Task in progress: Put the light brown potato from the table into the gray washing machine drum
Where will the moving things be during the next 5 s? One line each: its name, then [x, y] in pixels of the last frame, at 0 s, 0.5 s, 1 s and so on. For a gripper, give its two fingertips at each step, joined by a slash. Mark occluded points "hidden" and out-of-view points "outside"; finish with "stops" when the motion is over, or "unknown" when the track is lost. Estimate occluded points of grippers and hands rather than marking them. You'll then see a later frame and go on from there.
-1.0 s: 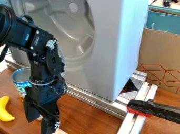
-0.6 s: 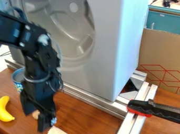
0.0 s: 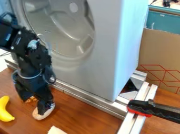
light brown potato: [44, 111] [44, 111] [44, 111] [46, 110] [47, 110] [40, 81] [40, 60] [50, 52] [59, 45] [63, 43] [65, 43]
black robot gripper: [25, 101]/[42, 114] [29, 109]/[47, 117] [32, 114]/[47, 122] [33, 118]/[46, 124] [35, 121]/[45, 126] [29, 96]/[40, 99] [31, 76]/[41, 79] [41, 65]/[51, 68] [52, 55]/[60, 57] [55, 53]/[67, 55] [57, 52]/[72, 53]

